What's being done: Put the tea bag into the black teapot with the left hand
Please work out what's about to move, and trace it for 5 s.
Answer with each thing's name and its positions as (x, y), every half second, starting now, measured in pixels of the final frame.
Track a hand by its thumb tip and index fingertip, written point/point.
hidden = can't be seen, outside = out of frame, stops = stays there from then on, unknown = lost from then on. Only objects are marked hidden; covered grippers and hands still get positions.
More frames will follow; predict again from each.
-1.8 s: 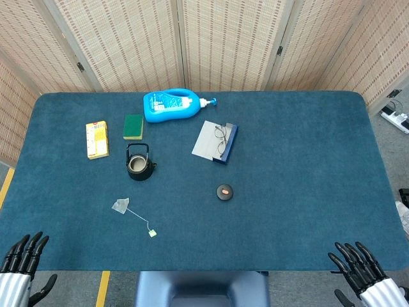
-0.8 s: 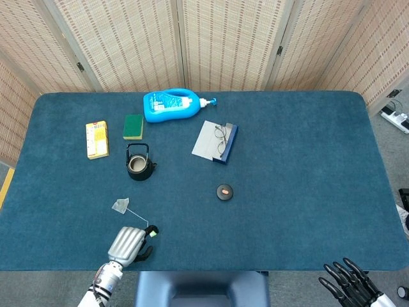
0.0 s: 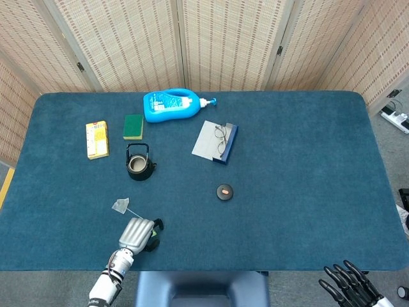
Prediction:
tea bag with string and tag: (123, 208) (123, 208) (122, 207) (121, 206) hidden hidden (145, 192) (144, 172) (126, 164) (146, 161) (154, 157)
left robot hand: (158, 241)/(162, 228) (152, 238)/(154, 230) (150, 238)/(150, 234) (147, 236)/(147, 232) (141, 224)/(141, 219) (132, 201)/(133, 196) (131, 174)/(132, 169) (136, 154)/(138, 149) (136, 147)/(138, 141) (138, 144)/(140, 139) (134, 142)/(135, 136)
right robot hand: (332, 306)/(320, 281) (332, 306)/(320, 282) (332, 306)/(321, 283) (332, 306)/(320, 282) (331, 306)/(319, 281) (331, 300)/(321, 268) (332, 281)/(326, 243) (336, 264)/(333, 223) (339, 252)/(339, 211) (341, 248)/(341, 206) (340, 246)/(340, 204)

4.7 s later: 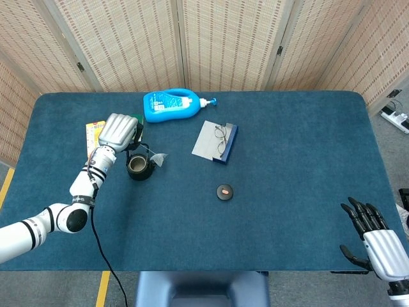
tea bag with string and tag: (158, 159) (151, 156) (123, 158) (121, 153) (127, 157) (134, 164) (138, 164) stops
left robot hand: (139, 143)/(141, 138) (130, 141)/(132, 136) (121, 137)/(123, 132) (120, 139)/(121, 134) (121, 142)/(123, 137) (130, 155)/(132, 150) (135, 170)/(137, 165) (137, 187)/(138, 182) (136, 194)/(137, 189) (135, 197)/(139, 170) (132, 204)/(143, 166)
right robot hand: (341, 246)/(342, 205) (339, 246)/(339, 204) (337, 244)/(336, 204) (335, 245)/(334, 204) (334, 247)/(333, 206) (335, 248)/(333, 207) (334, 250)/(332, 209) (333, 251)/(330, 210) stops

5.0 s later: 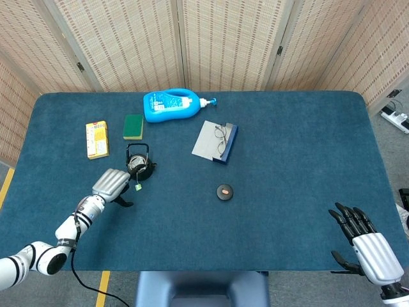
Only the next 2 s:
left robot hand: (132, 204)/(143, 166) (128, 201)/(138, 165) (126, 200)/(136, 165) (128, 198)/(136, 163) (127, 188)/(133, 148)

